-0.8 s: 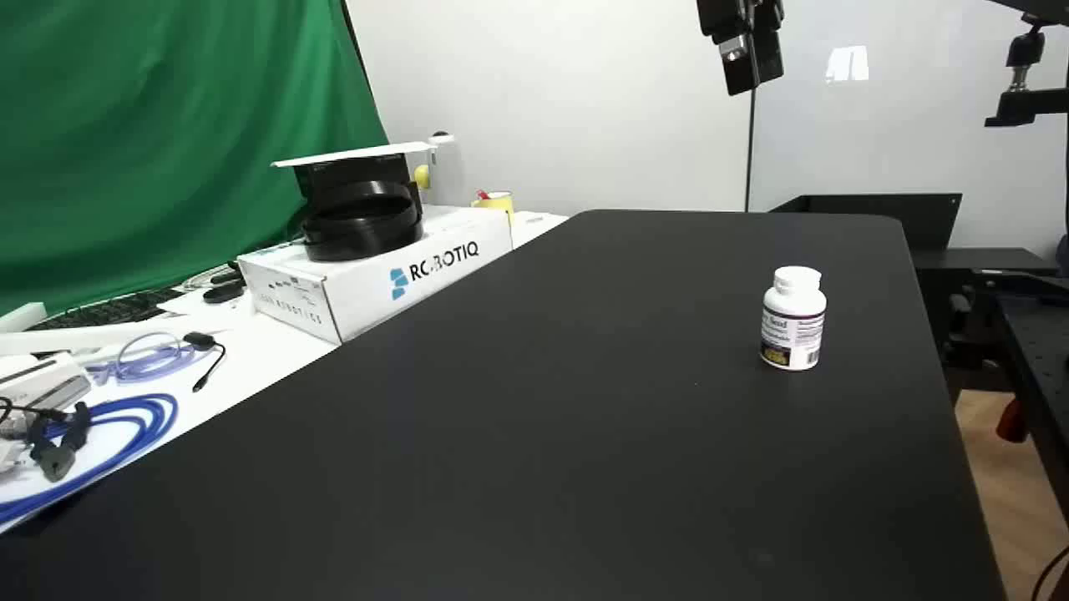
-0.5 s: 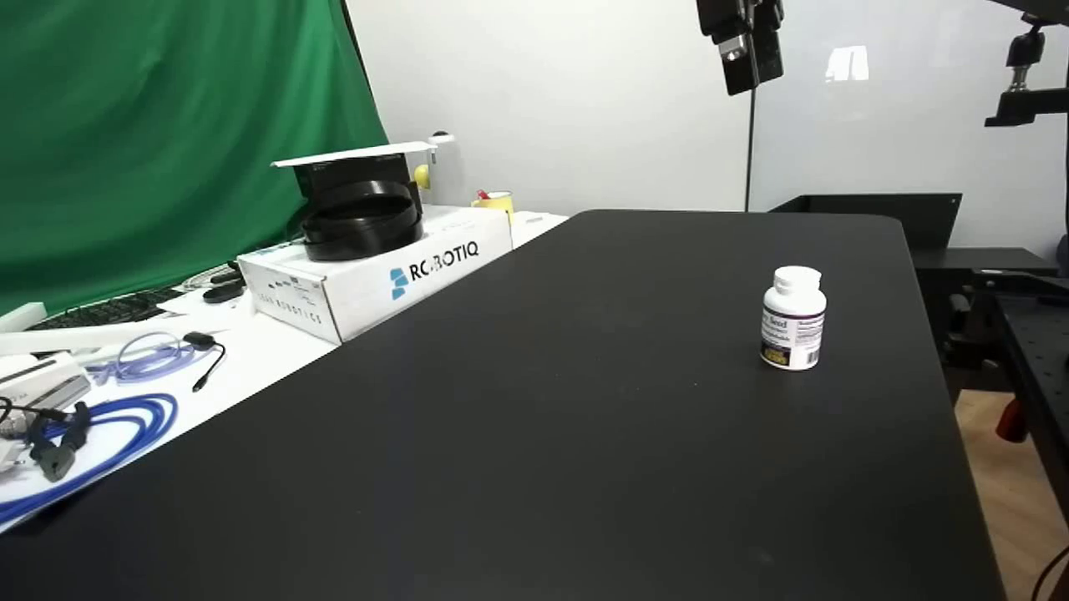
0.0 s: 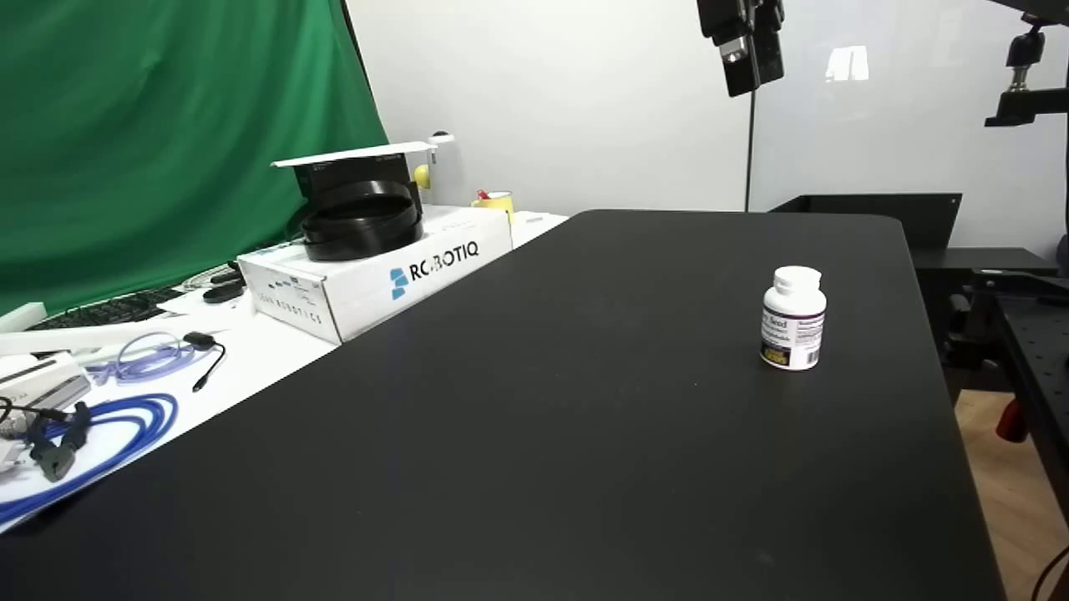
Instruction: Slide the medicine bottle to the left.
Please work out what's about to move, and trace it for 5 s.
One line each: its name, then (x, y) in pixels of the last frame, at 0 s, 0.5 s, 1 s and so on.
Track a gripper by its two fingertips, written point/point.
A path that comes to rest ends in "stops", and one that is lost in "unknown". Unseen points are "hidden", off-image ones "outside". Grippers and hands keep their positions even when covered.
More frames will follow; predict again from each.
white medicine bottle: (793, 319) (793, 319) (793, 319) (793, 319) (793, 319) (793, 319) (793, 319) (783, 313) (700, 297) (613, 349) (527, 401)
black two-finger gripper: (742, 92)/(770, 78) (764, 145)/(789, 125) (766, 206)/(792, 180) (768, 253)/(795, 222) (773, 270)/(798, 238) (778, 288)/(802, 254) (777, 296)/(795, 272) (765, 291)/(783, 270) (683, 277)/(701, 257) (591, 329)/(610, 303) (499, 381)/(519, 349)

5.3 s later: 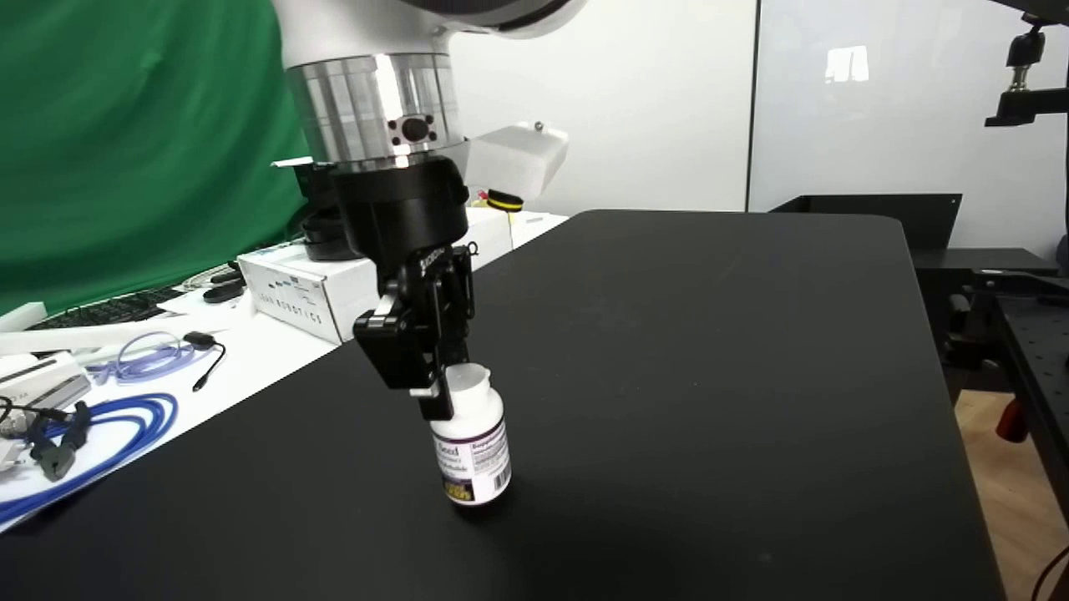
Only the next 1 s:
white medicine bottle: (469, 436) (454, 464) (454, 464)
black two-finger gripper: (438, 416)/(458, 379) (400, 446)/(431, 392) (362, 371)/(411, 304)

